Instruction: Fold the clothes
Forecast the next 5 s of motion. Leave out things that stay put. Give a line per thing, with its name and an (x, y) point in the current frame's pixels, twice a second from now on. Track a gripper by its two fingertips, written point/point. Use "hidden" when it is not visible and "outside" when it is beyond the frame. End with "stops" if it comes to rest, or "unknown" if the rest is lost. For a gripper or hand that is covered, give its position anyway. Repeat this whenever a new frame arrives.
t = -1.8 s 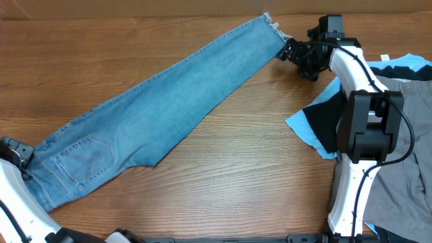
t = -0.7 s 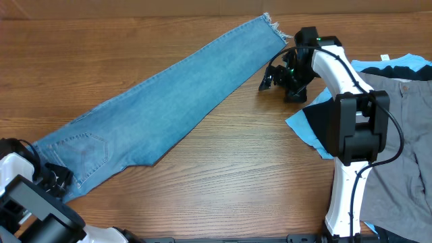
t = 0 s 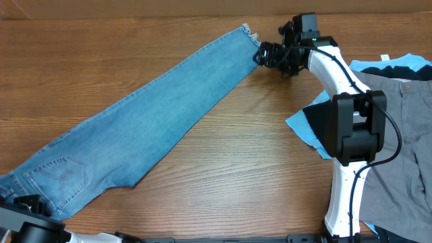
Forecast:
blue jeans: (124, 132) (124, 132) (124, 132) (157, 119) (191, 105) (200, 97) (187, 100) stops
robot's left gripper: (49, 222)/(49, 217) (48, 233)/(49, 214) (47, 233)/(49, 213) (42, 197)/(40, 169) (53, 161)/(46, 144) (45, 112)/(57, 95) (23, 100)/(55, 80) (30, 101)/(65, 80) (67, 93)/(92, 79) (97, 106)/(118, 93) (126, 105)/(132, 102)
robot's right gripper: (253, 58)/(276, 64) (251, 44)/(269, 51) (247, 55)/(247, 55) (293, 51)/(294, 51) (340, 17)/(340, 17) (219, 37)/(219, 37) (156, 71)/(156, 70) (161, 89)/(191, 81) (235, 92)/(246, 93) (233, 121)/(241, 122) (233, 122)/(241, 123)

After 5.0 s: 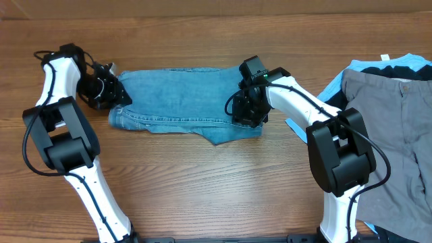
blue jeans: (188, 103) (156, 105) (154, 105) (163, 105) (163, 106) (161, 103) (163, 105) (164, 105) stops
robot's left gripper: (126, 105)/(132, 102) (101, 109)/(102, 108) (114, 74)/(116, 73) (155, 93)/(158, 93) (149, 96)/(182, 90) (117, 87)/(130, 81) (146, 83)/(166, 75) (137, 88)/(148, 83) (130, 90)/(130, 90) (184, 108)/(185, 108) (142, 86)/(146, 85)
robot's right gripper: (233, 122)/(241, 123) (239, 132)/(244, 133) (249, 113)/(255, 114) (251, 115)/(256, 116) (250, 115)/(258, 116) (201, 92)/(211, 90) (222, 97)/(234, 98) (220, 97)/(234, 97) (221, 98)/(235, 98) (229, 98)/(244, 99) (188, 105)/(197, 101)

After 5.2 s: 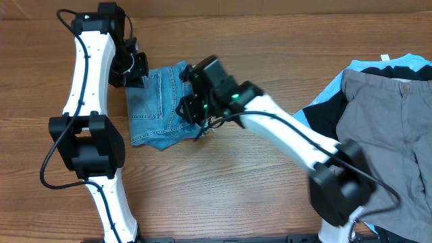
blue jeans: (166, 107) (169, 107) (172, 108) (178, 110) (179, 105) (102, 59) (73, 59) (70, 61) stops
robot's left gripper: (144, 86)/(144, 86) (133, 105)/(146, 103) (130, 109)/(154, 103) (149, 114)/(165, 111) (161, 112)/(162, 111) (82, 55)/(84, 54) (69, 87)/(75, 66) (57, 90)/(72, 62) (80, 91)/(130, 94) (80, 135)/(133, 136) (82, 135)/(134, 134)
robot's right gripper: (179, 114)/(185, 111) (193, 121)/(198, 120) (196, 122)/(200, 122) (196, 122)/(201, 122) (208, 125)/(214, 125) (228, 108)/(234, 108) (232, 116)/(239, 115) (232, 116)/(241, 116) (264, 86)/(303, 77) (346, 154)/(388, 131) (346, 171)/(391, 157)

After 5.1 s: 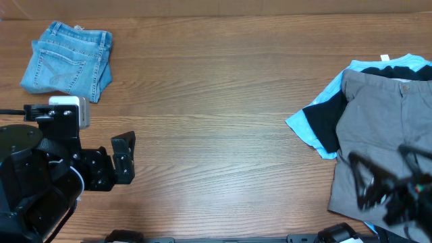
robot's left gripper: (82, 135)/(134, 134) (82, 135)/(134, 134) (82, 135)/(133, 134) (82, 135)/(133, 134) (82, 135)/(133, 134) (82, 135)/(133, 134) (83, 125)/(134, 124) (108, 125)/(150, 126) (117, 144)/(153, 143) (126, 148)/(159, 146) (126, 148)/(159, 146)
robot's right gripper: (352, 159)/(401, 149) (338, 110)/(386, 105) (308, 142)/(345, 137) (299, 145)/(333, 141) stops

